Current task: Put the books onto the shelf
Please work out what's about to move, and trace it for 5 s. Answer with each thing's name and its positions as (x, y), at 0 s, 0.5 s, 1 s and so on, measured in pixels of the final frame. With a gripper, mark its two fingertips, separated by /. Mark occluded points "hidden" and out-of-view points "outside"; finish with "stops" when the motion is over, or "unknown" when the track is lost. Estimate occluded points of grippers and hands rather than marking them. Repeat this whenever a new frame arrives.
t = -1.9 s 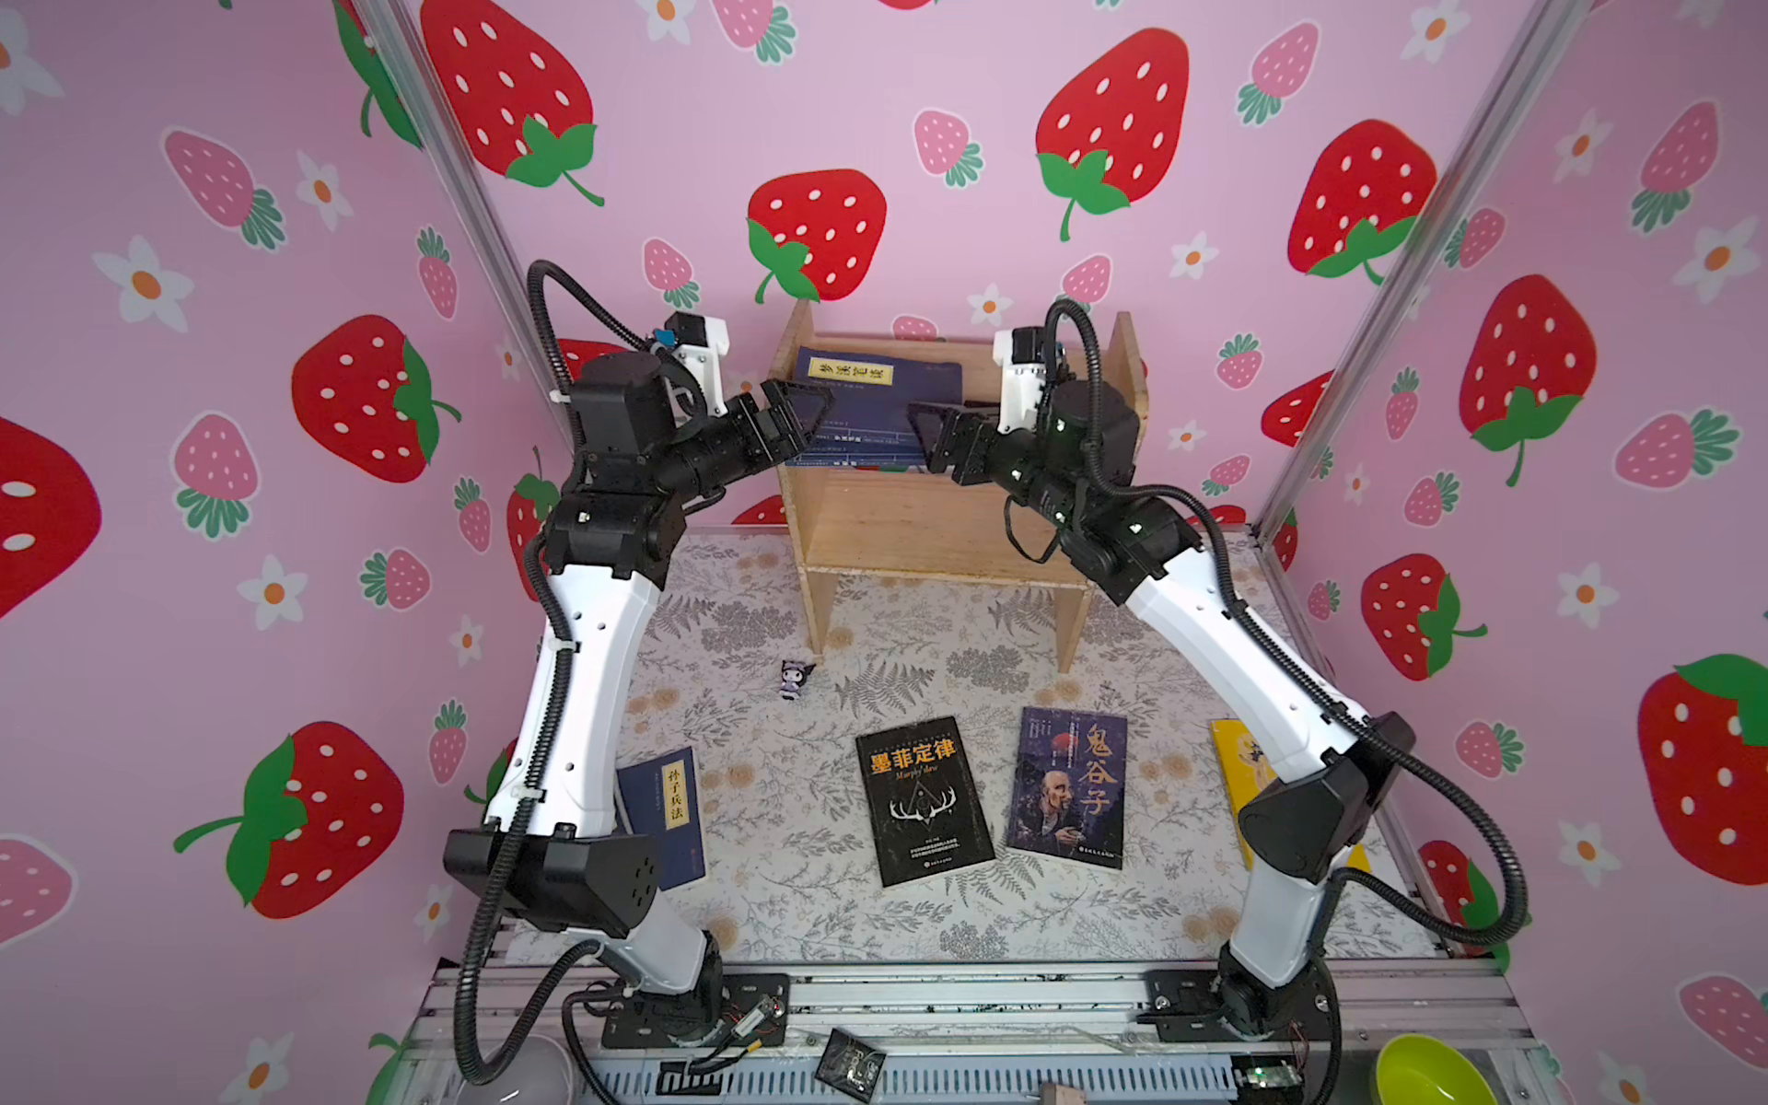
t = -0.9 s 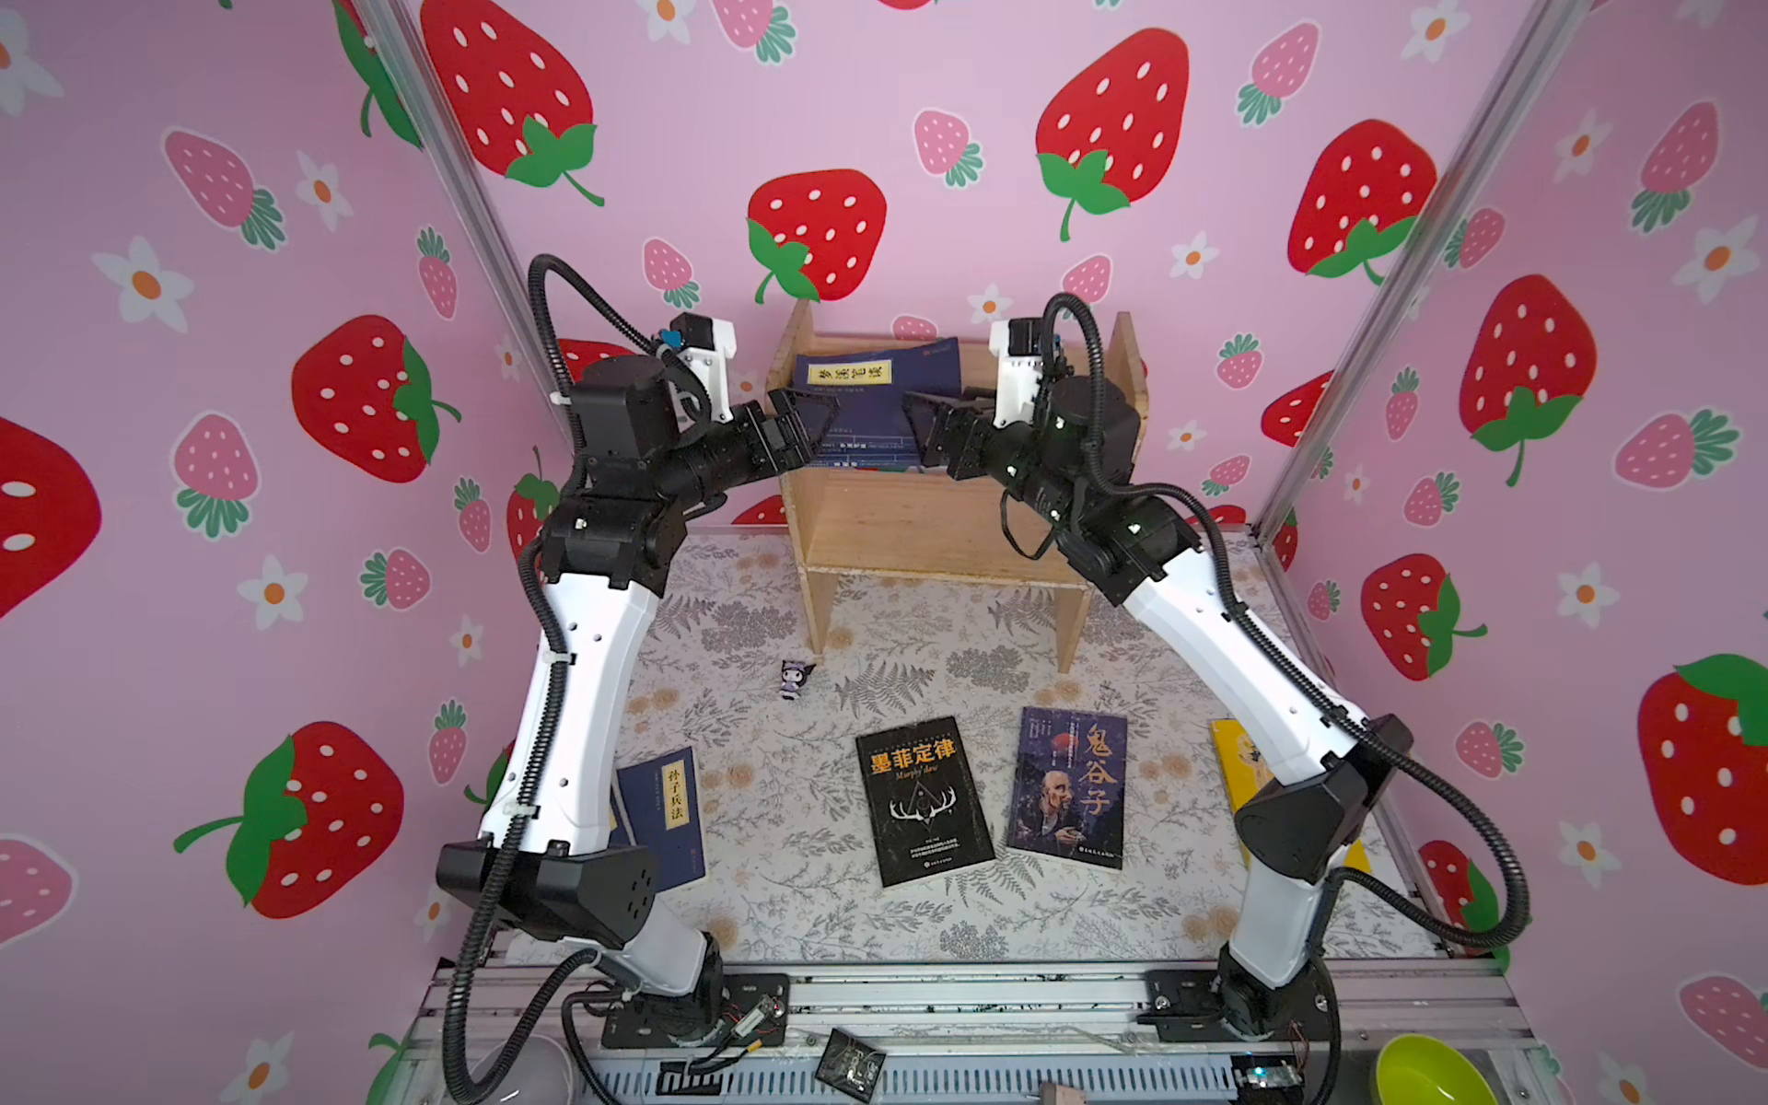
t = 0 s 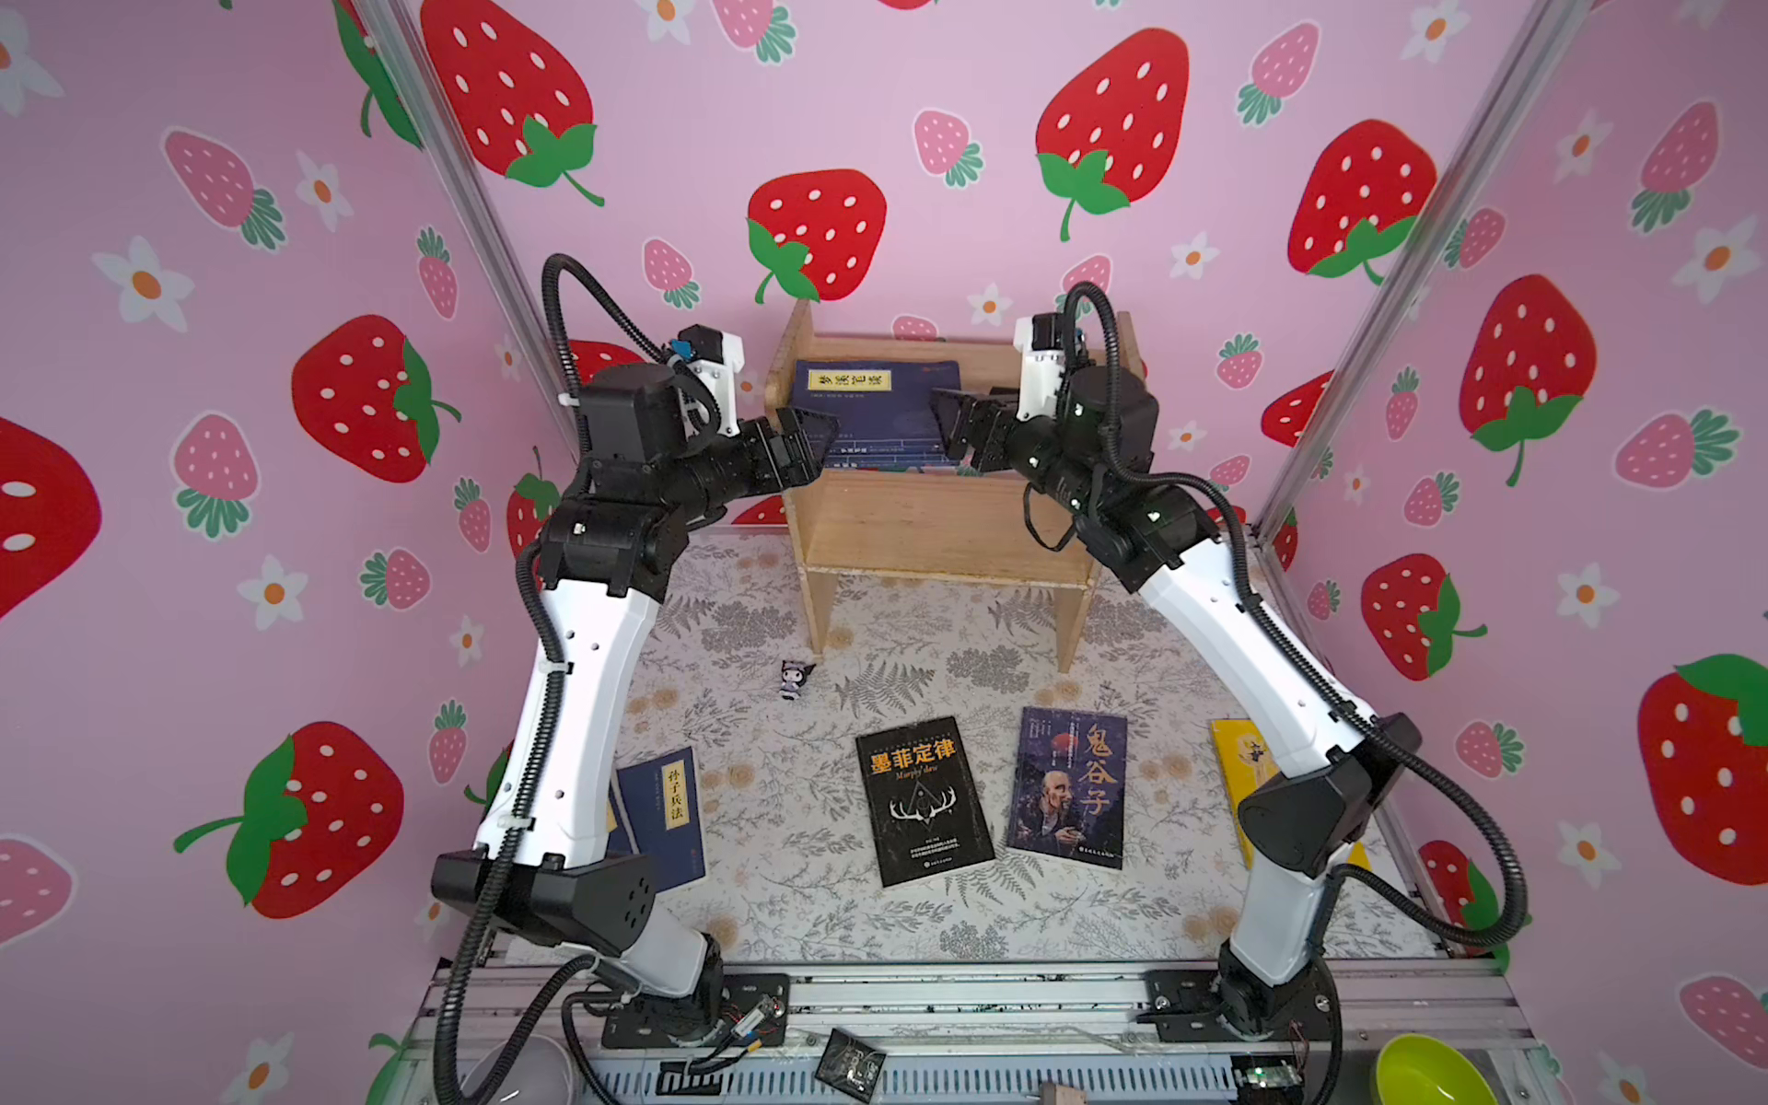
robot's left gripper: (784, 437)/(839, 425) (795, 427)/(847, 411) (782, 432)/(840, 422) (778, 426)/(835, 420) (753, 474)/(817, 486) (747, 466)/(806, 473) (749, 450)/(805, 455) (748, 449)/(803, 452) (742, 442)/(796, 444) (736, 423)/(792, 426) (758, 414)/(808, 415)
robot's right gripper: (934, 392)/(987, 393) (928, 391)/(976, 393) (916, 406)/(964, 402) (937, 396)/(989, 387) (919, 437)/(972, 399) (895, 463)/(952, 412) (891, 454)/(949, 408) (883, 435)/(943, 394) (882, 433)/(942, 393) (980, 357)/(1025, 360) (954, 371)/(979, 389)

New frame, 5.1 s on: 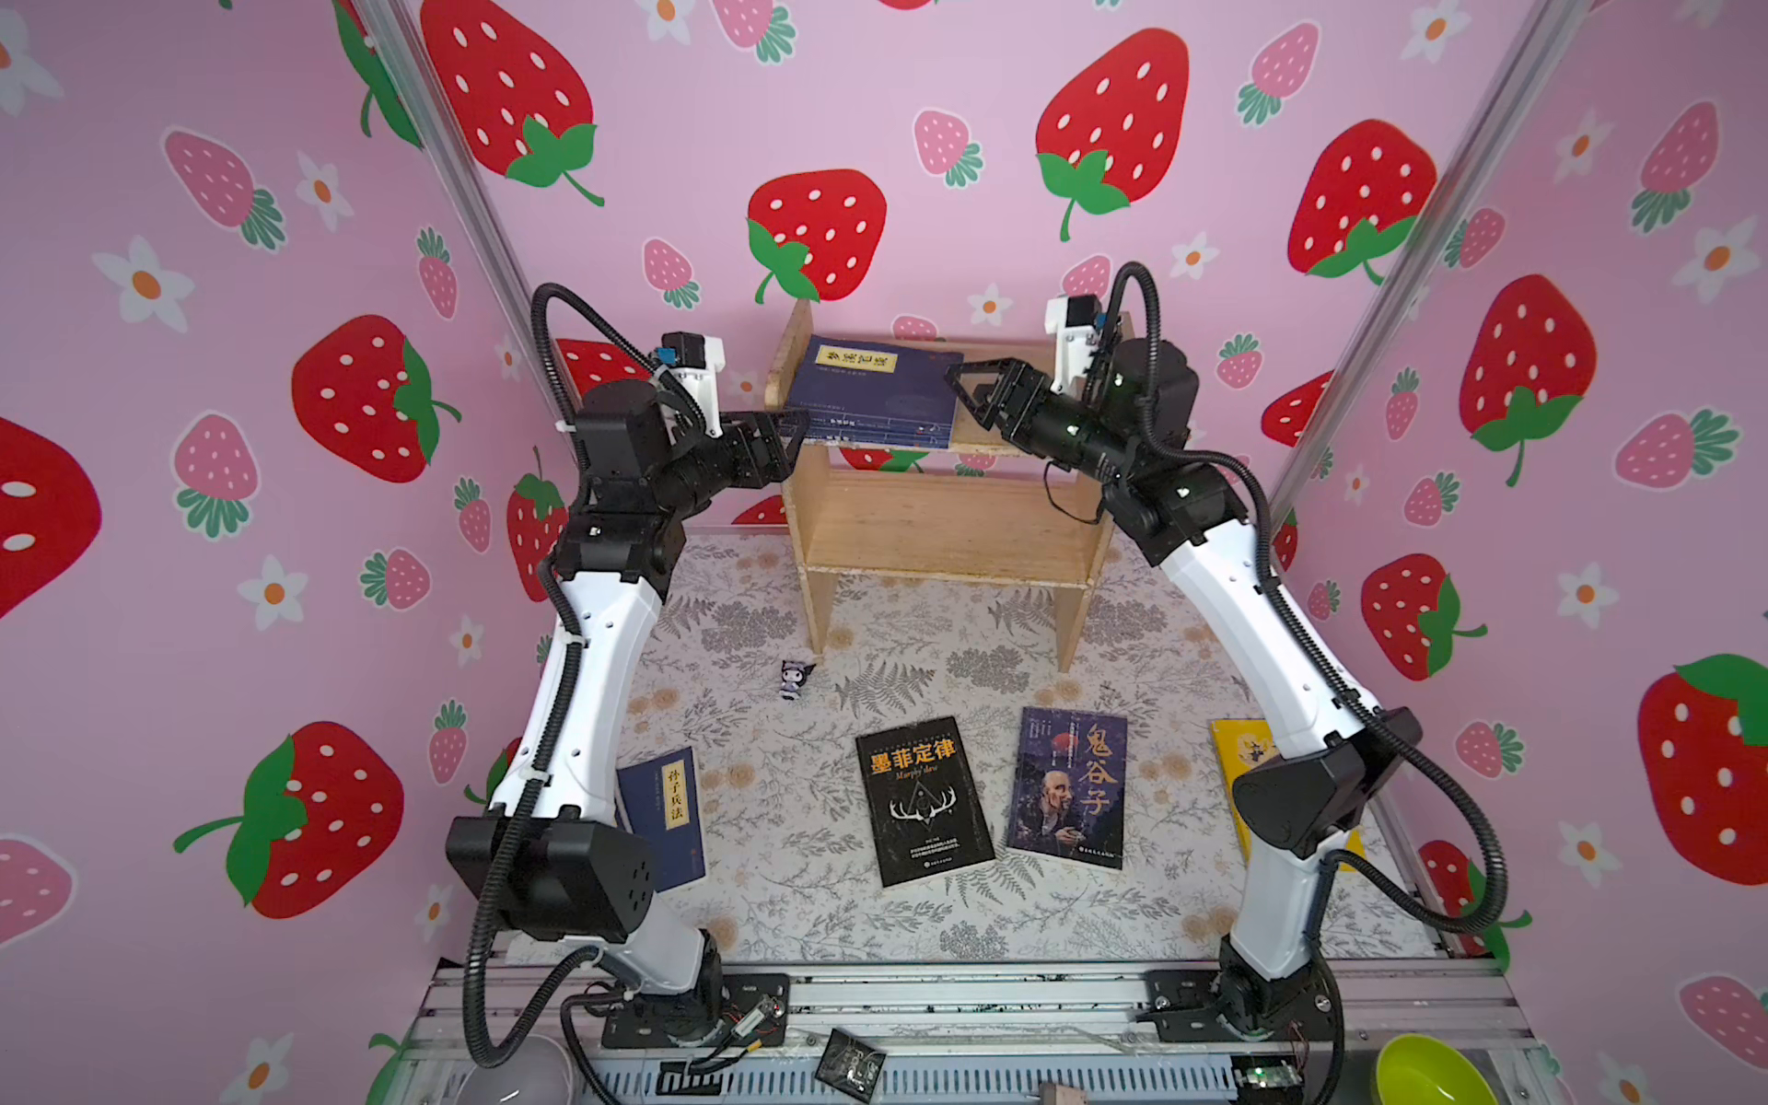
robot's left gripper: (761, 416)/(809, 416) (777, 401)/(819, 400) (789, 398)/(830, 397) (794, 397)/(834, 396) (794, 396)/(834, 396) (793, 395)/(834, 394) (793, 394)/(833, 393) (793, 394)/(832, 391) (794, 403)/(838, 406) (867, 489)/(920, 502) (876, 468)/(932, 471)

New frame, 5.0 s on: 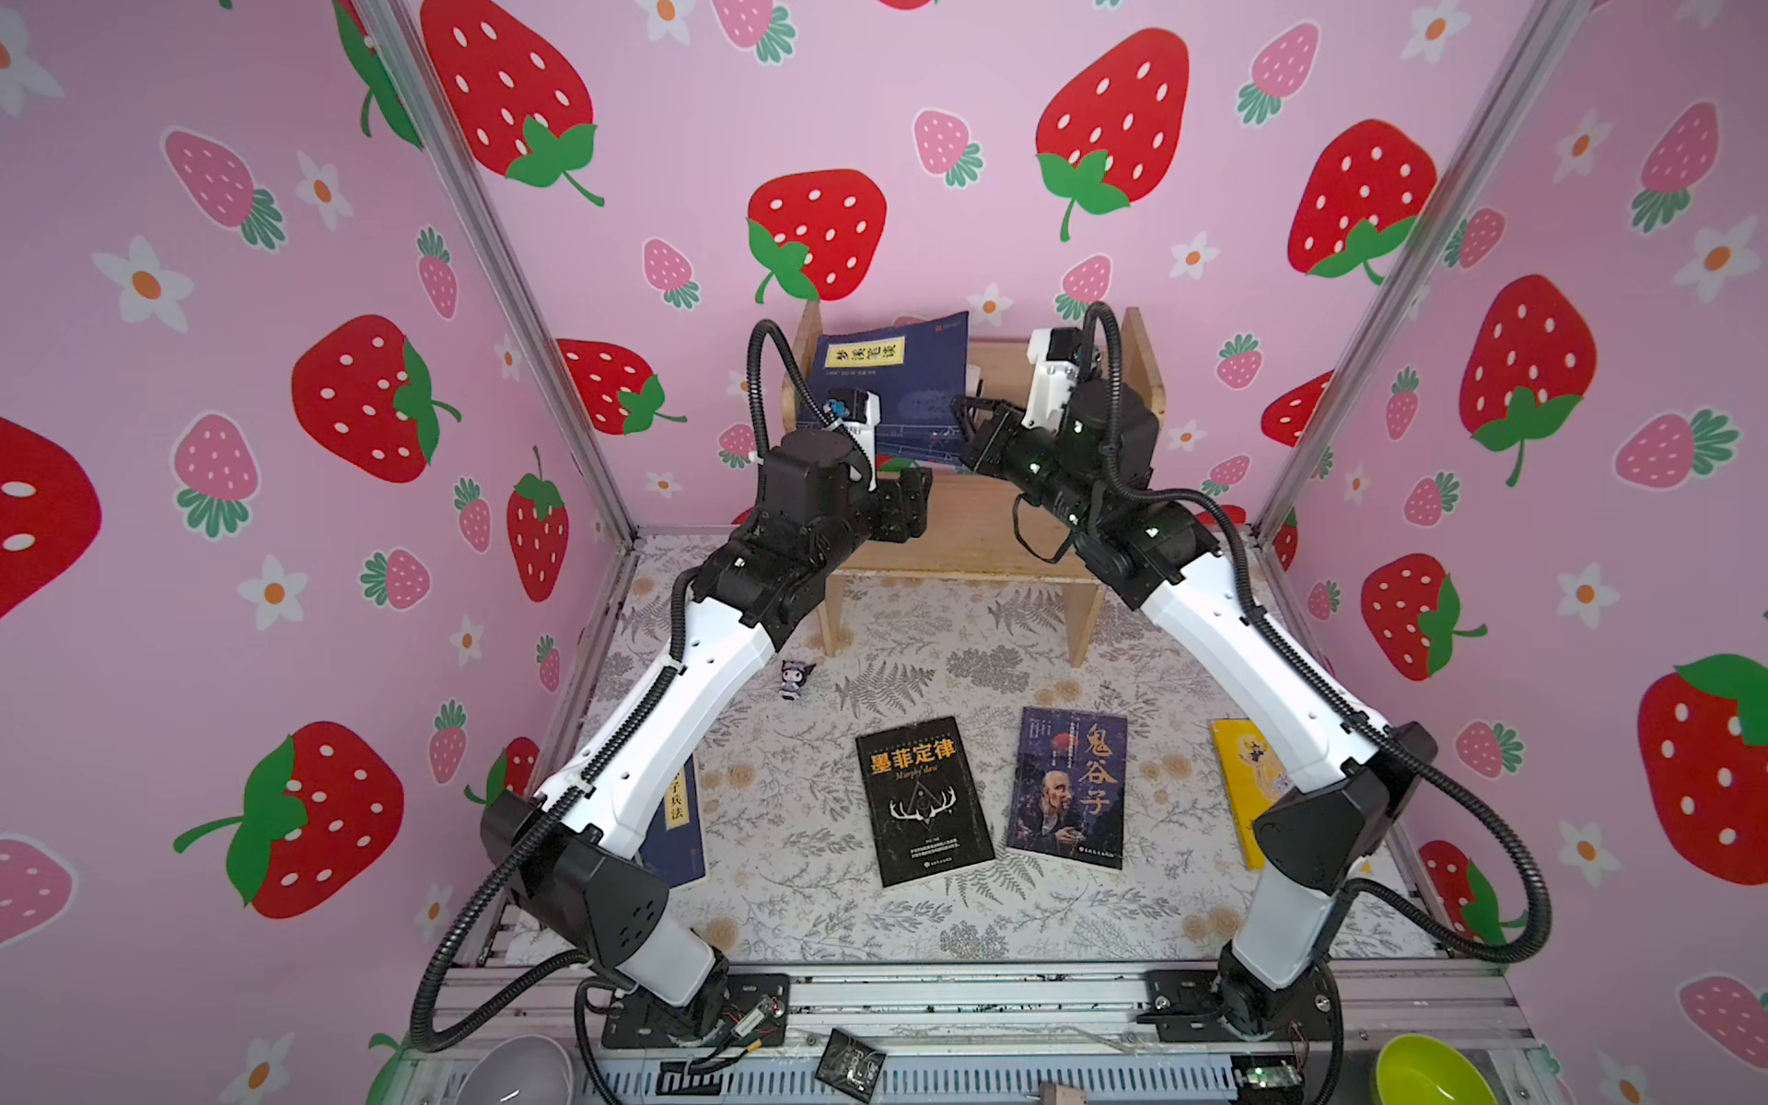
robot's left gripper: (876, 472)/(932, 475) (882, 464)/(937, 462) (883, 464)/(938, 462) (815, 453)/(885, 455) (737, 419)/(795, 406) (784, 399)/(828, 386) (787, 395)/(828, 380) (770, 417)/(822, 410) (764, 446)/(816, 449) (781, 453)/(821, 456) (779, 437)/(814, 439)
robot's right gripper: (952, 402)/(953, 403) (952, 412)/(953, 412) (948, 411)/(961, 416) (975, 376)/(1014, 390) (955, 385)/(995, 403) (937, 393)/(974, 413) (931, 383)/(966, 403) (938, 385)/(985, 401) (935, 412)/(998, 403) (922, 446)/(982, 419) (914, 439)/(971, 412)

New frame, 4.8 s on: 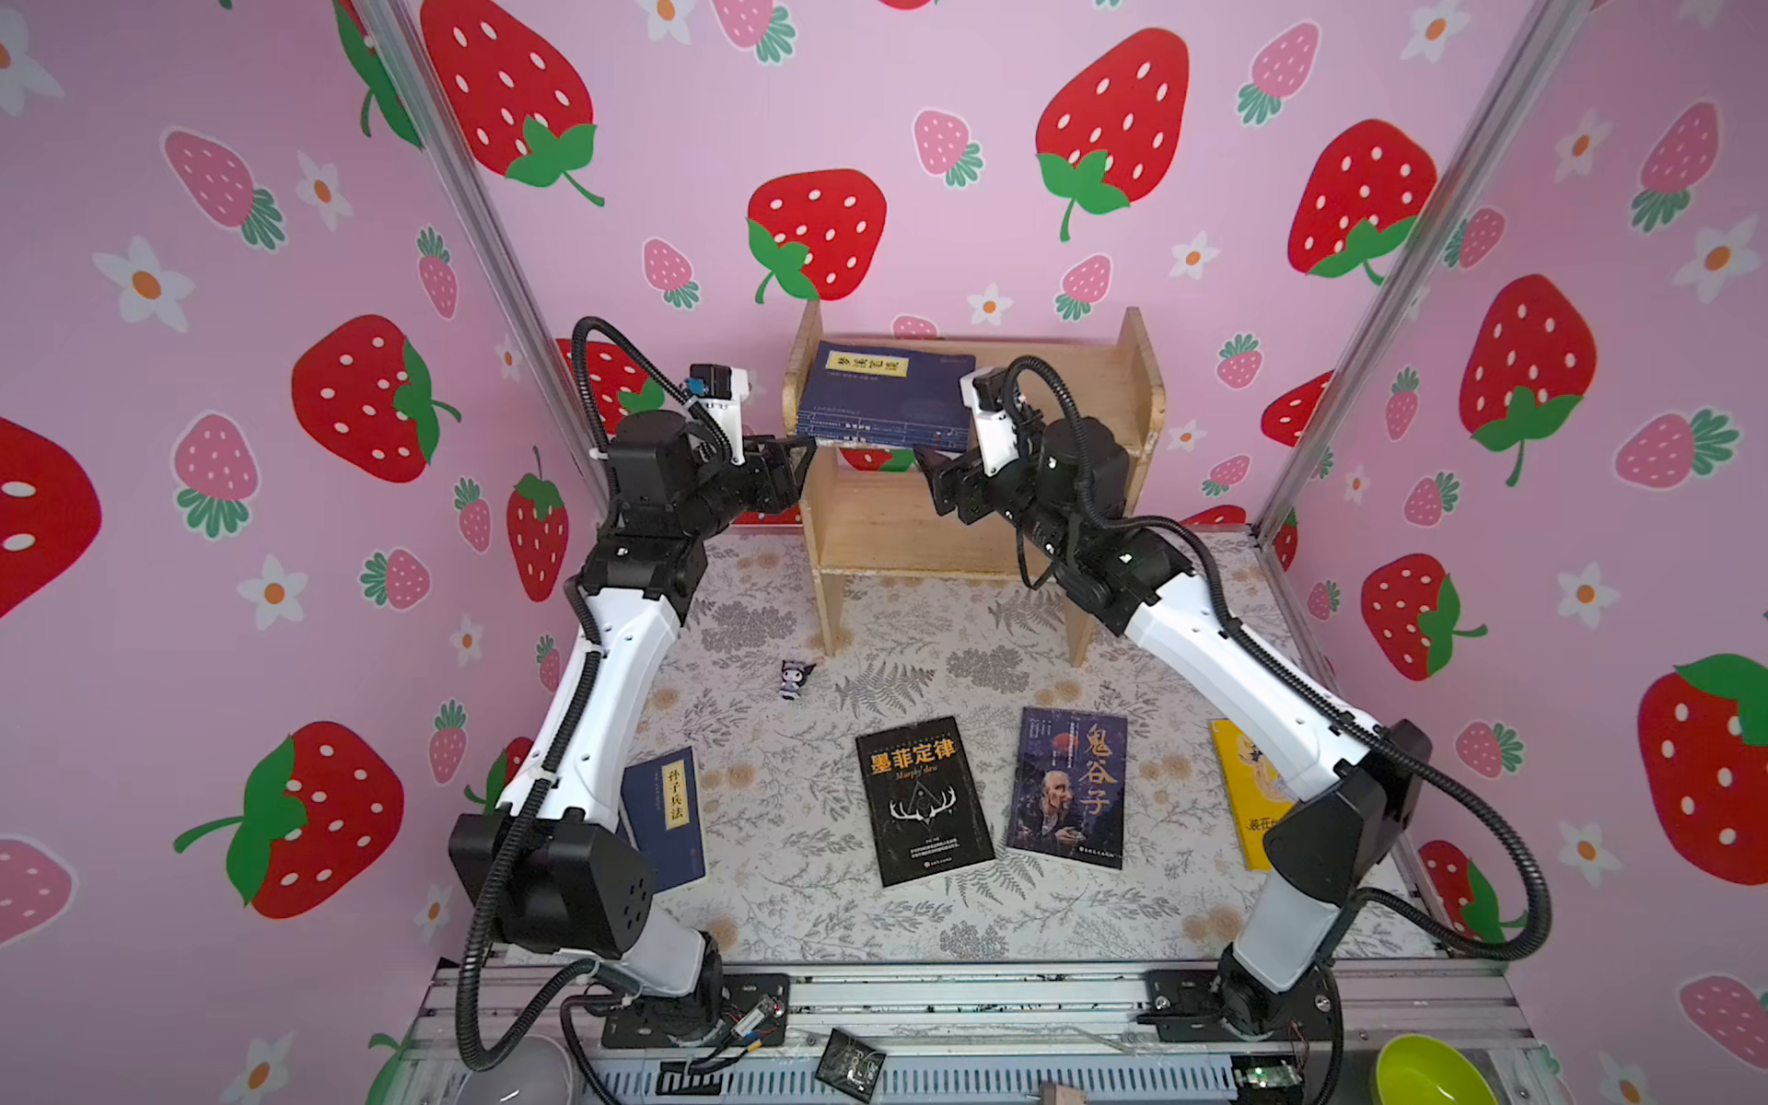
robot's right gripper: (917, 444)/(975, 416) (919, 435)/(970, 411) (916, 435)/(968, 411) (914, 435)/(965, 411) (911, 431)/(963, 407) (911, 453)/(970, 420) (936, 455)/(994, 426) (941, 426)/(973, 412) (933, 420)/(998, 400) (971, 334)/(1032, 348) (945, 373)/(999, 392)

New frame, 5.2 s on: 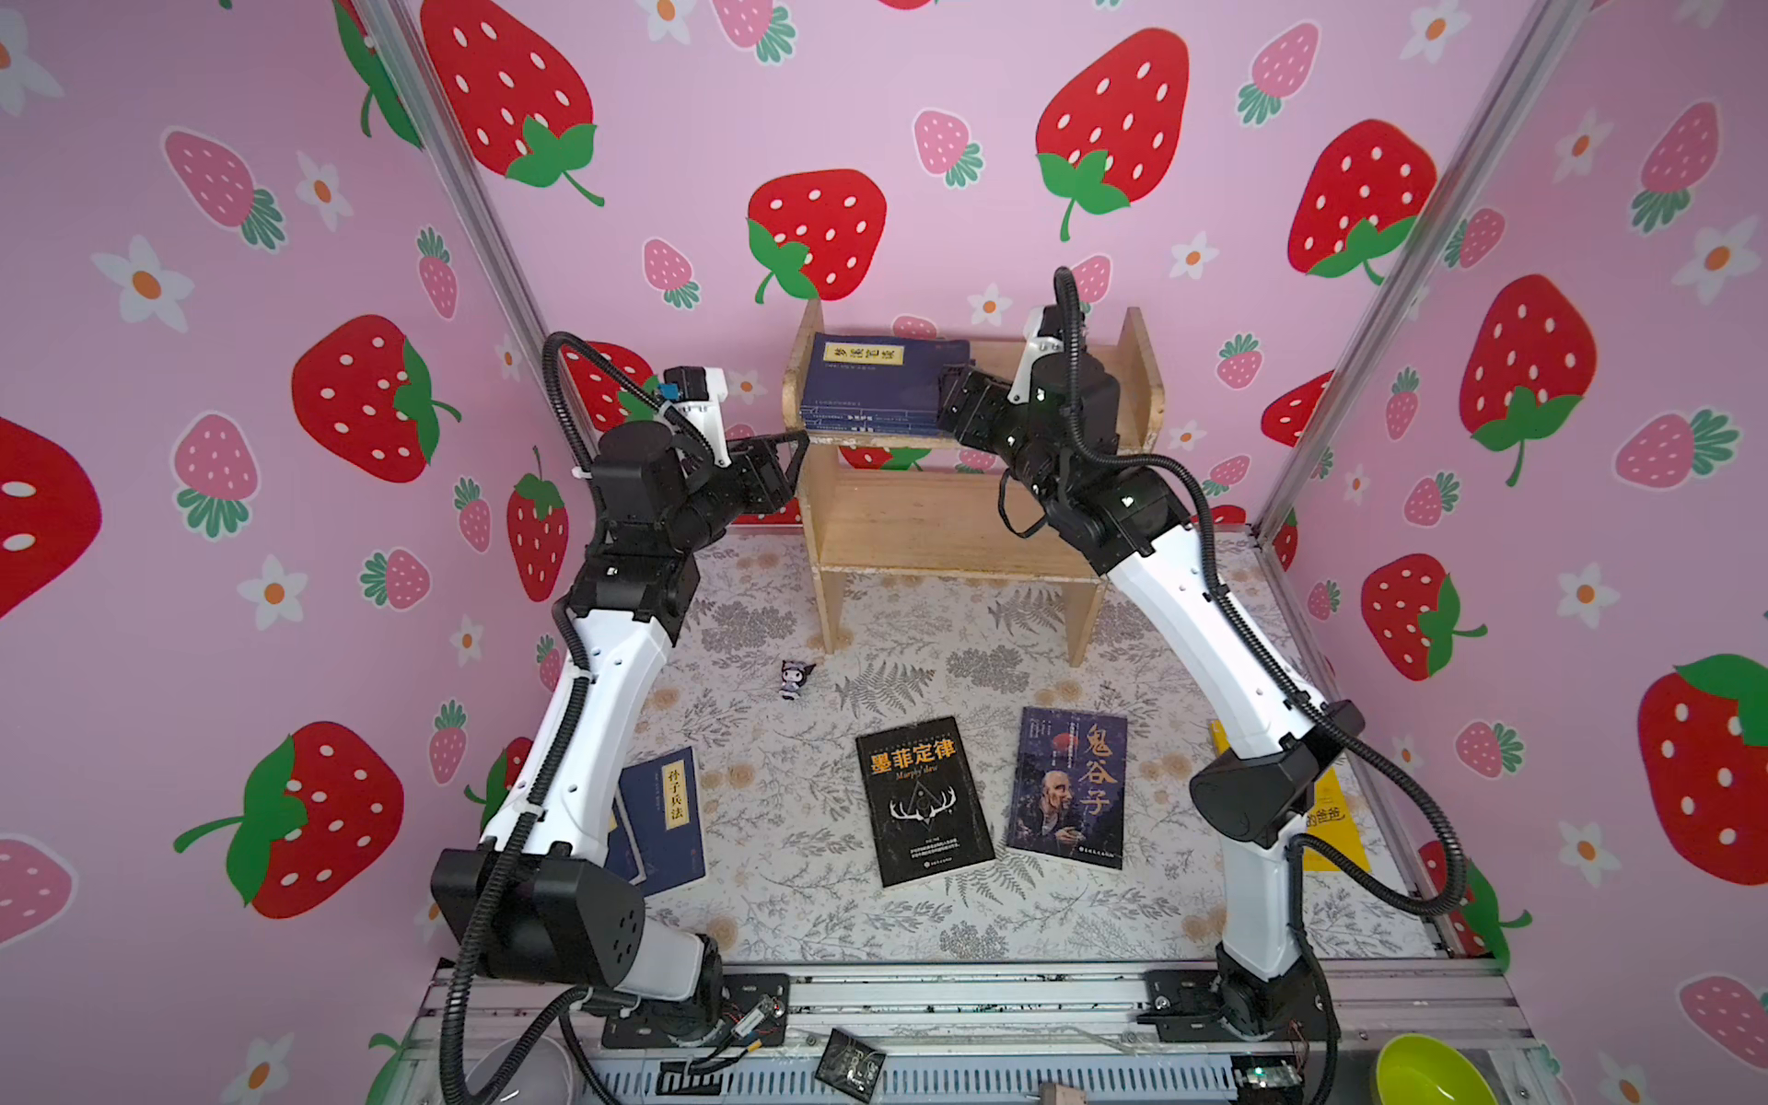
navy book with yellow label: (887, 373) (887, 373) (887, 373) (889, 373) (892, 373) (892, 373) (890, 370) (902, 371) (940, 376) stops
navy book: (887, 384) (887, 384) (887, 384) (889, 384) (892, 384) (892, 384) (890, 381) (902, 382) (940, 387) stops
wooden shelf: (970, 472) (970, 472) (970, 472) (970, 472) (970, 472) (970, 472) (971, 472) (982, 472) (1022, 472) stops
robot's left gripper: (777, 440)/(807, 437) (791, 438)/(822, 434) (790, 435)/(823, 432) (831, 410)/(868, 411) (891, 421)/(926, 423) (805, 399)/(860, 403) (772, 409)/(823, 396) (803, 405)/(849, 393) (851, 409)/(893, 399) stops
robot's right gripper: (947, 368)/(999, 391) (915, 363)/(959, 390) (920, 360)/(966, 387) (969, 380)/(1027, 406) (968, 397)/(1037, 421) (957, 395)/(1026, 415) (923, 381)/(998, 389) (929, 402)/(1005, 409) (958, 396)/(1031, 406) (967, 393)/(1028, 399) (985, 383)/(1050, 395)

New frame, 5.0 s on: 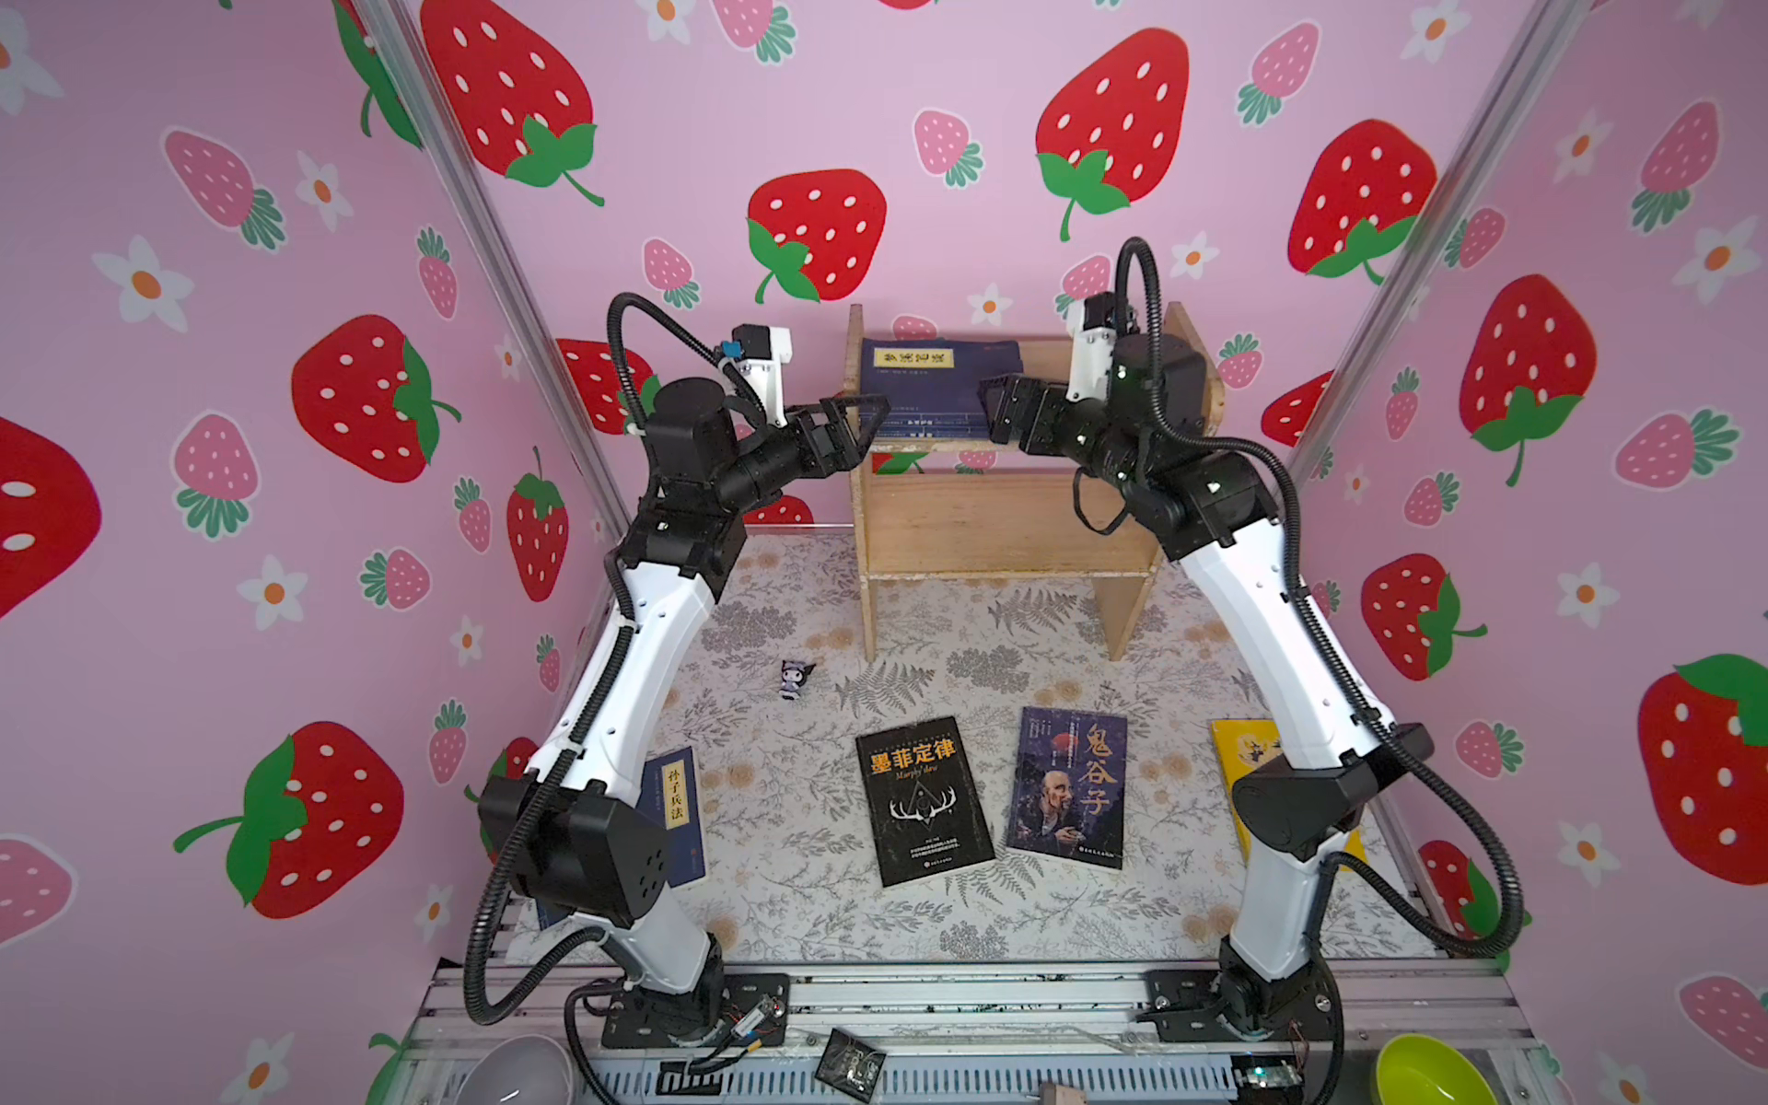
black book with antlers: (923, 798) (923, 798) (923, 798) (923, 798) (923, 798) (923, 798) (922, 797) (918, 792) (914, 787) (903, 790) (912, 702)
robot's left gripper: (849, 409)/(891, 403) (849, 410)/(891, 403) (846, 412)/(889, 406) (764, 460)/(820, 448) (791, 657)/(845, 626) (832, 817)/(887, 786) (845, 825)/(895, 795) (874, 800)/(910, 777) (887, 768)/(908, 752) (879, 771)/(884, 767) (885, 684)/(889, 680)
robot's right gripper: (985, 383)/(1050, 395) (953, 407)/(1022, 414) (952, 401)/(1021, 408) (1032, 431)/(1113, 435) (1054, 670)/(1119, 669) (986, 748)/(1039, 747) (955, 778)/(986, 779) (940, 760)/(951, 760) (919, 770)/(929, 769) (915, 765)/(936, 764) (1043, 659)/(1074, 669)

